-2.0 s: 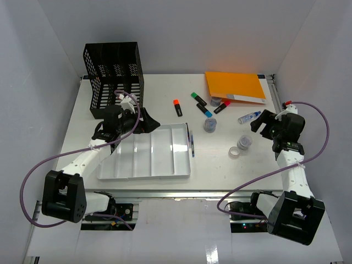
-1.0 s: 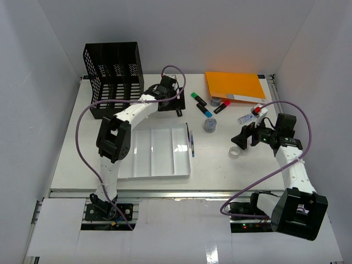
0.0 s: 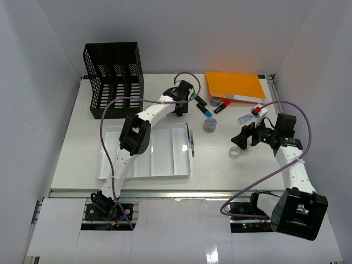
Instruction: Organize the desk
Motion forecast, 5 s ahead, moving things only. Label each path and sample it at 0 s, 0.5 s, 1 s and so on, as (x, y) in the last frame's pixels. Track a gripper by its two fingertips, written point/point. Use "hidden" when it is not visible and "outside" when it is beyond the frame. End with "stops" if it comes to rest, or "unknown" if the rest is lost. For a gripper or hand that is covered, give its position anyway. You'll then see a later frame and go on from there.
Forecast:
orange-capped highlighter: (178, 108) (178, 107) (176, 104) (147, 117) (114, 142) (112, 147) stops
robot's left gripper: (172, 111)/(182, 112) (176, 109)/(181, 109) (176, 102)/(181, 103) (137, 120)/(143, 119) (110, 145)/(115, 144) (102, 145)/(118, 141) (122, 134)/(137, 131) (129, 131)/(144, 132) stops
robot's right gripper: (231, 139)/(242, 131) (231, 139)/(242, 131) (231, 139)/(242, 131) (231, 140)/(242, 132) (230, 140)/(241, 132) (230, 141)/(241, 132) (222, 122)/(234, 117) (214, 109)/(229, 111) (217, 107)/(231, 110) (213, 105)/(226, 107) (215, 109)/(225, 110)

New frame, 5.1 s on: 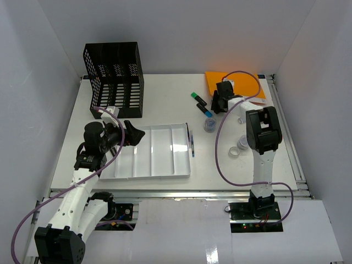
pink-capped highlighter: (222, 107) (225, 111) (224, 113) (213, 122) (212, 127) (201, 126) (151, 124) (111, 133) (108, 151) (104, 155) (104, 155)
robot's left gripper: (130, 130)/(144, 132) (134, 131)/(147, 134) (164, 136)/(171, 135) (197, 127)/(203, 124) (211, 128)/(215, 127) (210, 128)/(212, 128) (136, 121)/(139, 120) (108, 139)/(112, 139) (103, 143)/(119, 140) (136, 135)/(148, 135) (141, 130)/(152, 132)
robot's right gripper: (215, 109)/(225, 110) (224, 114)/(228, 115) (222, 117)/(226, 117) (214, 131)/(217, 128) (211, 134)/(214, 131) (209, 140)/(216, 128) (218, 143)/(226, 127) (219, 142)/(228, 127) (218, 144)/(226, 130) (195, 110)/(205, 97) (192, 104)/(202, 97)

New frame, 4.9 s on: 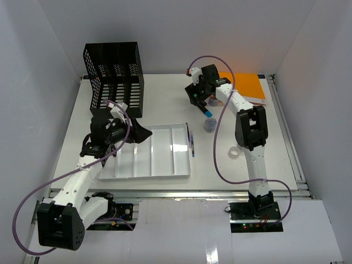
green-capped highlighter: (199, 99) (199, 99) (199, 99) (200, 100) (198, 102) (203, 127) (204, 132) (204, 134) (193, 134) (157, 134) (128, 144)
robot's left gripper: (141, 130)/(152, 132) (141, 130)/(152, 132) (141, 130)/(152, 132) (148, 132)/(156, 134) (161, 129)/(165, 126) (188, 130)/(193, 127) (199, 131)/(204, 129) (203, 130)/(205, 129) (197, 136)/(199, 135) (143, 123)/(147, 122) (103, 137)/(107, 136)
robot's right gripper: (191, 103)/(201, 95) (193, 102)/(202, 96) (196, 100)/(202, 96) (197, 100)/(201, 98) (196, 101)/(199, 98) (200, 130)/(202, 126) (202, 136)/(204, 132) (202, 137)/(204, 133) (201, 142)/(208, 128) (212, 144)/(220, 130) (214, 145)/(221, 131)

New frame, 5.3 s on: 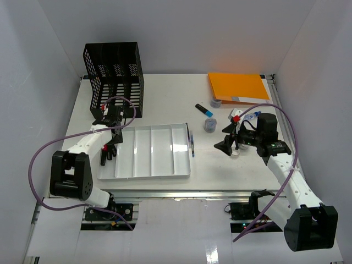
blue-capped highlighter: (204, 110) (204, 110) (204, 110) (204, 110) (204, 110) (200, 116) (194, 126) (192, 130) (191, 132) (154, 137) (115, 143)
robot's left gripper: (101, 143)/(113, 142) (109, 140)/(126, 137) (139, 138)/(151, 140) (140, 134)/(152, 137) (144, 135)/(154, 137) (155, 135)/(160, 130) (172, 124)/(178, 118) (186, 127)/(191, 123) (189, 128)/(190, 127) (154, 126)/(155, 125) (114, 137)/(117, 137)
robot's right gripper: (214, 145)/(222, 131) (212, 139)/(221, 126) (194, 108)/(204, 97) (198, 114)/(206, 106) (201, 112)/(204, 110) (197, 112)/(200, 109) (191, 121)/(192, 118) (188, 131)/(189, 127) (187, 134)/(191, 126) (196, 141)/(201, 128) (209, 139)/(214, 126)

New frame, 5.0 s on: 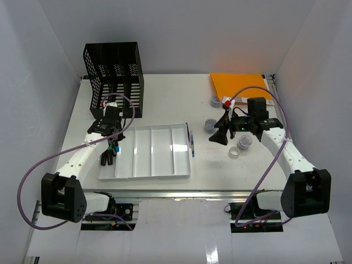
blue-capped highlighter: (115, 143) (114, 151) (114, 157) stops
clear jar of paper clips: (211, 126) (211, 126) (211, 126) (211, 126) (211, 126) (210, 125) (191, 121) (166, 116) hidden hidden hidden
robot's left gripper: (114, 137)/(117, 137) (109, 143)/(112, 143) (104, 142)/(121, 140) (134, 136)/(148, 136) (137, 132)/(150, 134) (136, 131)/(149, 133) (134, 129)/(148, 132) (123, 124)/(139, 129) (116, 122)/(133, 127) (116, 123)/(134, 127) (135, 124)/(148, 131)
robot's right gripper: (209, 139)/(214, 126) (210, 139)/(215, 127) (211, 139)/(216, 127) (214, 133)/(225, 125) (206, 127)/(220, 120) (204, 126)/(217, 119) (205, 124)/(214, 118) (165, 119)/(169, 109) (123, 144)/(125, 134) (123, 145)/(127, 130) (150, 128)/(153, 113)

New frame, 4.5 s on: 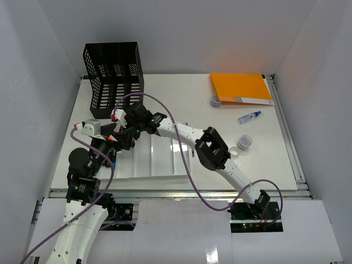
clear jar of paper clips: (216, 102) (216, 102) (216, 102) (216, 102) (216, 102) (216, 102) (216, 101) (212, 103) (190, 105) (155, 122) hidden
robot's left gripper: (116, 123)/(133, 127) (133, 124)/(147, 131) (179, 123)/(190, 128) (199, 113)/(208, 122) (208, 105)/(217, 115) (210, 98)/(220, 107) (213, 94)/(223, 102) (212, 98)/(220, 103) (198, 98)/(208, 105) (149, 118)/(161, 121) (124, 147)/(136, 143)
robot's right gripper: (123, 145)/(127, 131) (145, 131)/(147, 116) (218, 127)/(226, 116) (233, 128)/(241, 118) (234, 128)/(241, 118) (234, 128)/(241, 118) (233, 128)/(241, 118) (233, 128)/(241, 118) (233, 129)/(241, 119) stops

